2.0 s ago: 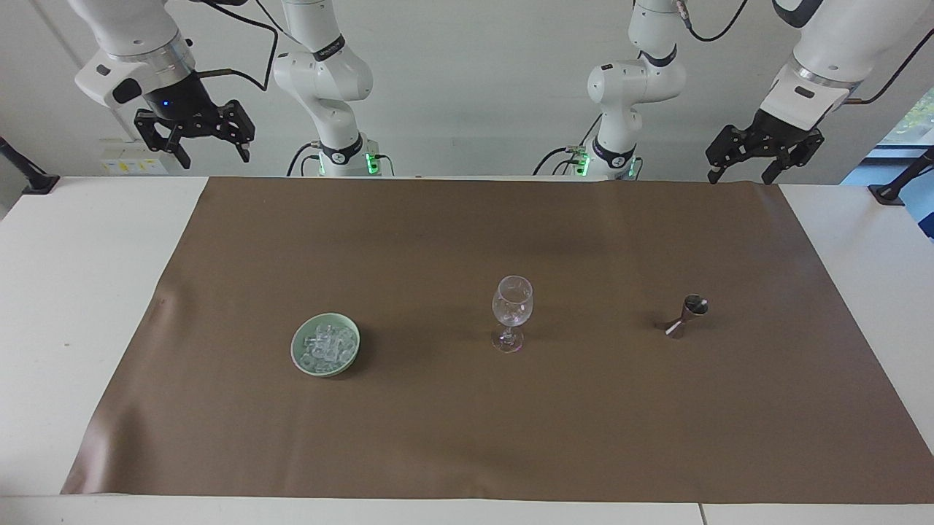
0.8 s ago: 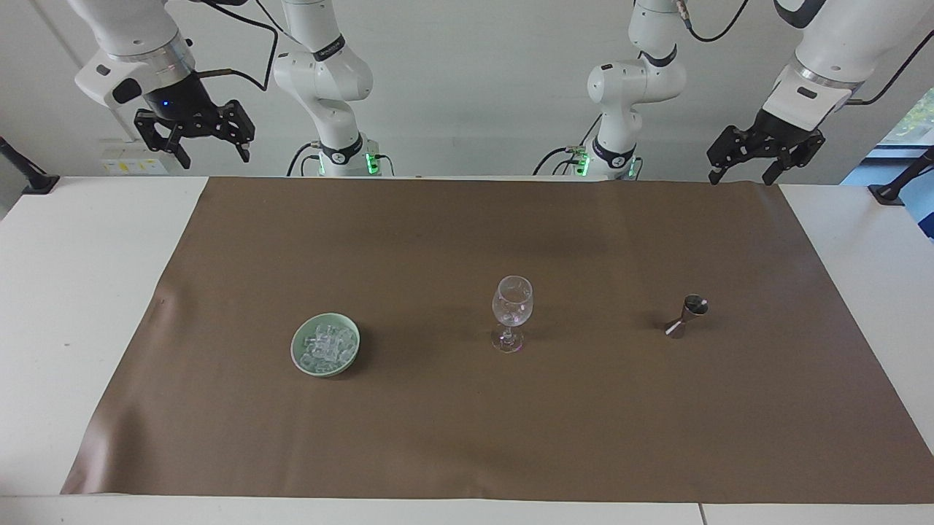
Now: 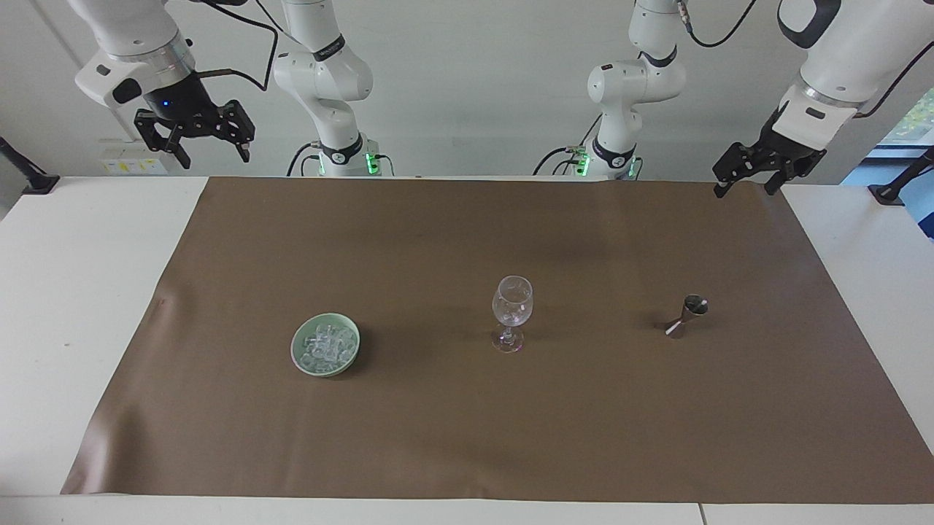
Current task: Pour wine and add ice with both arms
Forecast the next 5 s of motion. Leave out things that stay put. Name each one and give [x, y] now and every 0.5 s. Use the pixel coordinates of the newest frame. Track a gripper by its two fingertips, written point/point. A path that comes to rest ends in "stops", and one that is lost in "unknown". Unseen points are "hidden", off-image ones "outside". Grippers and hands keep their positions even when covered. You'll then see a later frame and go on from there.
robot's left gripper: [716, 215]/[759, 209] [716, 233]/[740, 217] [724, 241]/[732, 217] [721, 257]/[721, 230] [732, 275]/[722, 245] [738, 293]/[720, 260] [726, 309]/[708, 275] [714, 320]/[694, 285] [707, 330]/[684, 295] [704, 337]/[680, 303] [700, 340]/[675, 305]

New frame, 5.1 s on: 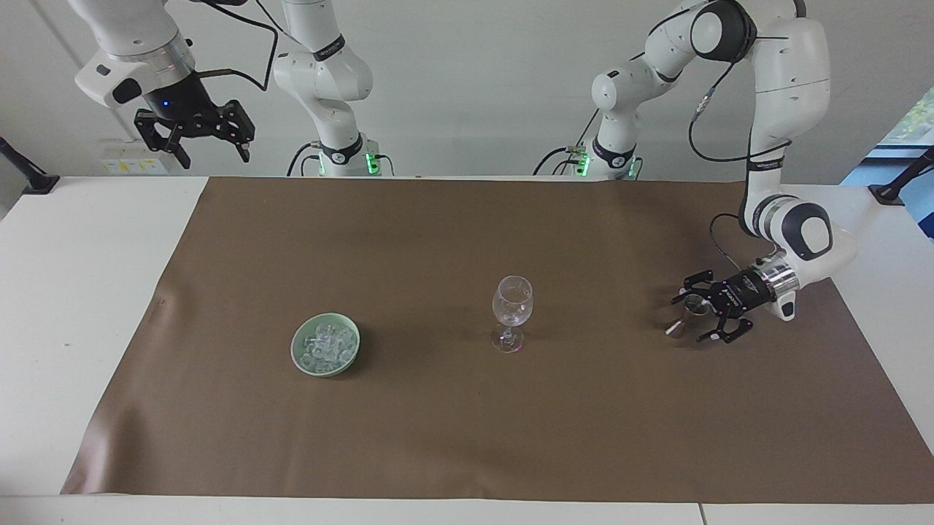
metal jigger: [687, 315] [687, 315] [687, 315] [687, 316] [687, 316] [687, 316] [682, 311] [664, 300] [640, 291] [606, 287] [574, 284]
robot's left gripper: [700, 340]/[675, 305] [695, 338]/[674, 309] [691, 336]/[675, 313] [687, 333]/[676, 317] [684, 329]/[678, 321] [683, 329]/[678, 320] [678, 326]/[672, 318] [651, 309]/[646, 300] [622, 303]/[617, 294] [596, 299]/[592, 290] [570, 299]/[566, 290]

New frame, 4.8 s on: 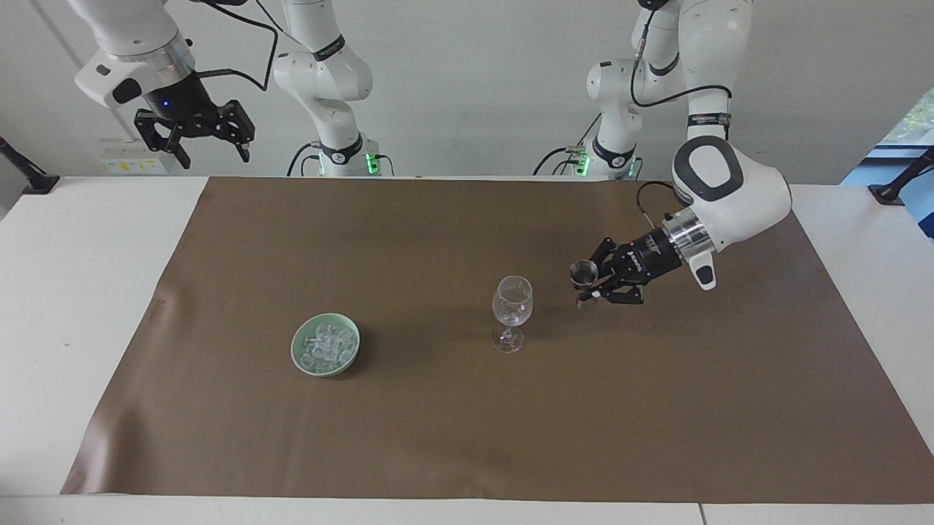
metal jigger: [582, 284] [562, 284] [556, 284] [552, 284] [549, 284] [552, 284] [549, 283] [547, 283] [547, 288] stops
robot's left gripper: [582, 298]/[577, 289] [561, 300]/[557, 291] [553, 299]/[549, 291] [551, 300]/[548, 291] [548, 298]/[545, 290] [550, 298]/[548, 290] [548, 297]/[546, 290] [548, 301]/[546, 293] stops

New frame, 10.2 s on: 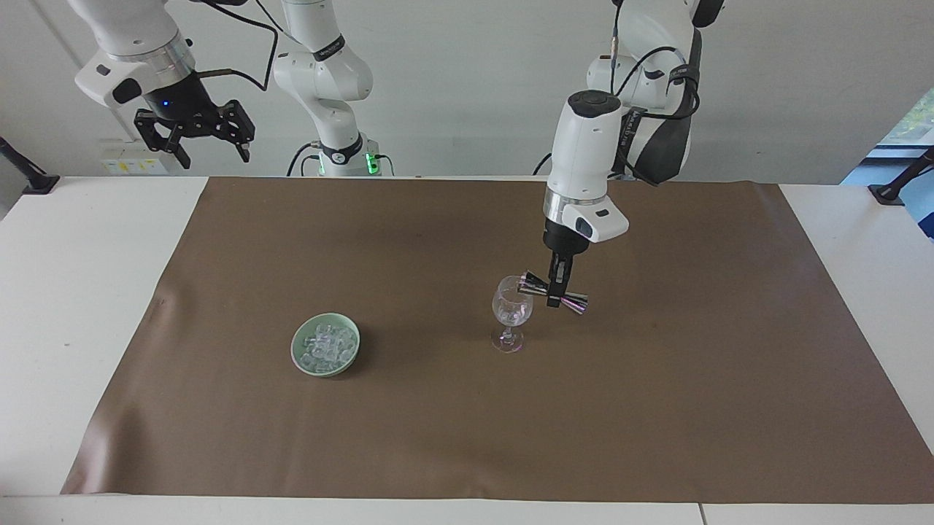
robot's right gripper: [189, 164]/[244, 159] [189, 164]/[244, 159] [189, 164]/[244, 159] [188, 164]/[243, 159] [188, 164]/[243, 159] [187, 164]/[243, 159] [202, 178]/[257, 176] [243, 232]/[292, 231] [281, 290]/[325, 289] [295, 312]/[337, 311] [301, 329]/[342, 331]

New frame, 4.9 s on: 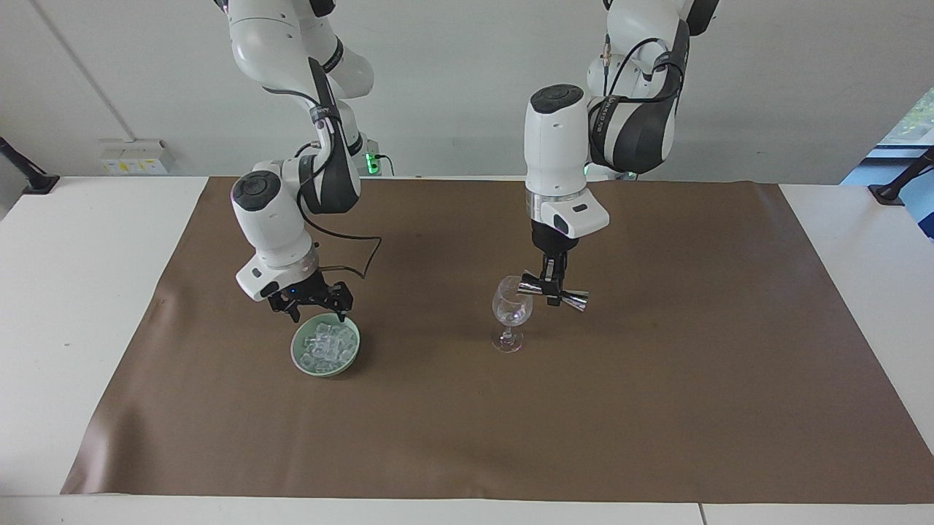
metal jigger: [553, 290] [555, 292] [555, 292] [560, 290] [591, 292] [601, 290] [639, 286] [657, 290] [667, 295] [673, 304] [678, 310]
clear ice cube: [328, 341] [328, 341] [328, 341] [328, 341] [328, 341] [328, 341] [324, 341] [323, 342] [332, 340] [354, 335] [419, 302]
robot's left gripper: [555, 304]/[557, 297] [556, 304]/[557, 297] [556, 304]/[557, 297] [558, 303]/[559, 296] [591, 305]/[591, 297] [621, 298]/[620, 290] [637, 299]/[634, 289] [656, 303]/[652, 294] [660, 308]/[657, 299] [667, 319]/[663, 310] [675, 324]/[670, 316]
robot's right gripper: [302, 329]/[343, 330] [306, 328]/[345, 334] [305, 330]/[345, 336] [306, 333]/[335, 338] [307, 334]/[333, 339] [308, 334]/[333, 339] [311, 337]/[333, 341] [313, 339]/[331, 342] [317, 340]/[327, 342] [327, 341]/[338, 342] [423, 297]/[436, 295]

